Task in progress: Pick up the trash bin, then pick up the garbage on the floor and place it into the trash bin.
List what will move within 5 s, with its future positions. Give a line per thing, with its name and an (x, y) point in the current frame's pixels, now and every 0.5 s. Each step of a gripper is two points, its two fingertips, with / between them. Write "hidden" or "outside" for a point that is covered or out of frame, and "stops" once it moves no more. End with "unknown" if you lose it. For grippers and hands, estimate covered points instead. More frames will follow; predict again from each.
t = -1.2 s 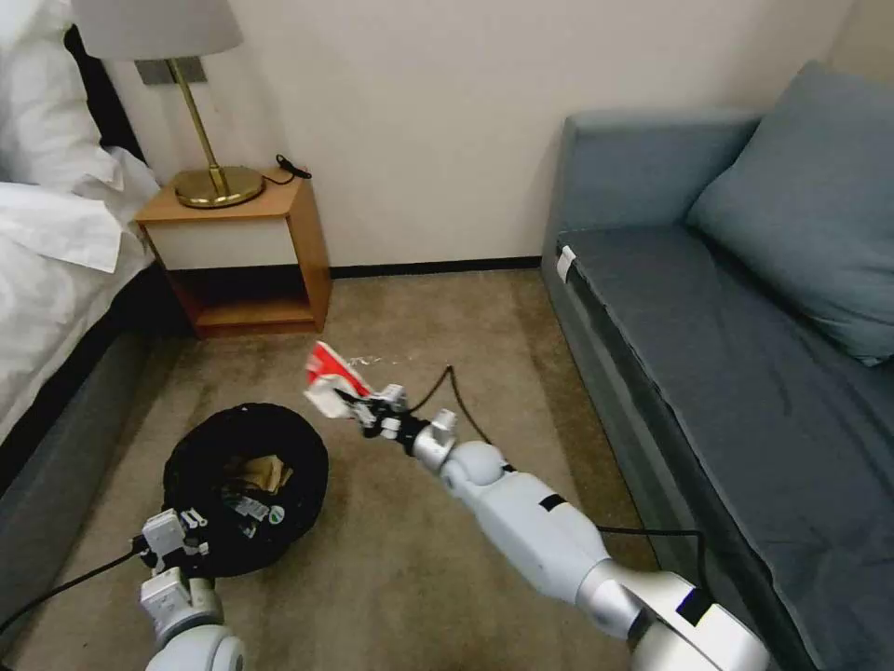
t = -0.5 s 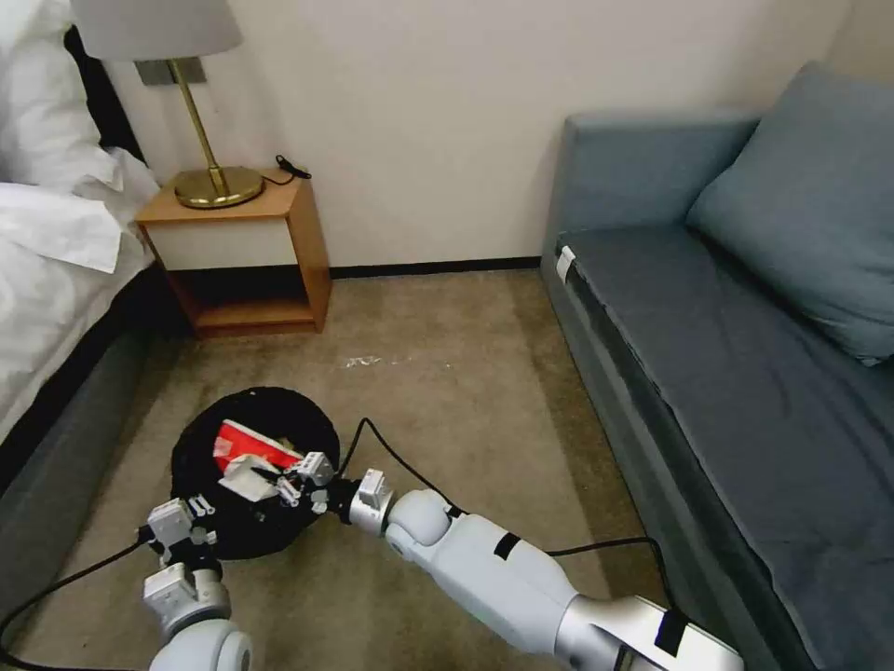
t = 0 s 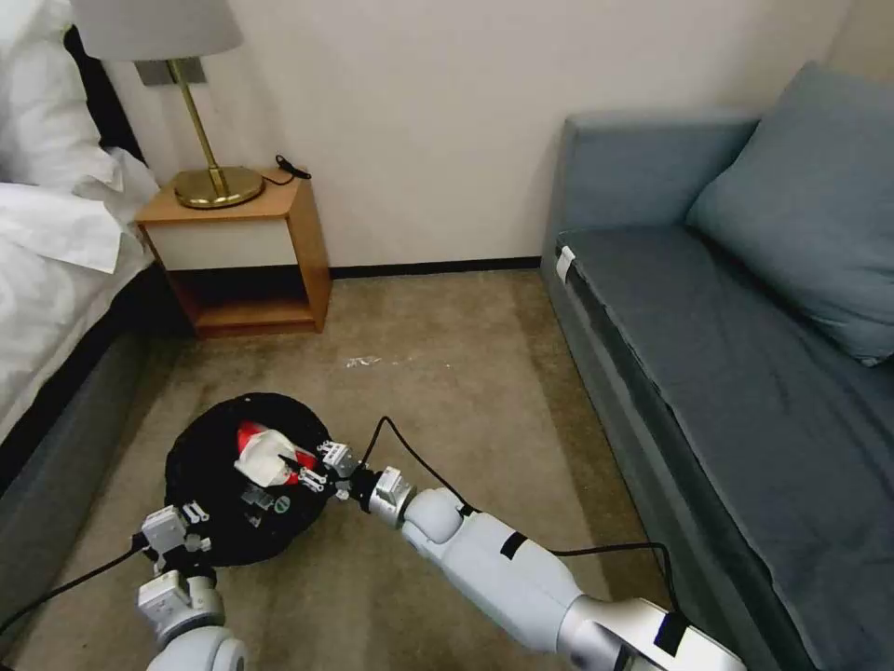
trash bin with black liner: (249, 478) (240, 478) (236, 479) (233, 481) stops
red and white wrapper: (271, 454) (244, 493) (246, 491) (247, 488) (249, 485) hidden hidden hidden hidden hidden hidden
robot's left gripper: (176, 483)/(179, 482) (166, 484)/(169, 482) (135, 488)/(138, 487) (174, 513)/(176, 511) (161, 507)/(175, 490) (101, 459)/(165, 427) (131, 439)/(217, 425) (130, 452)/(217, 436) stops
robot's right gripper: (295, 442)/(283, 457) (314, 396)/(277, 434) (474, 359)/(432, 375) (523, 381)/(480, 399) (517, 383)/(474, 403) (549, 379)/(502, 388) (586, 401)/(534, 408) stops

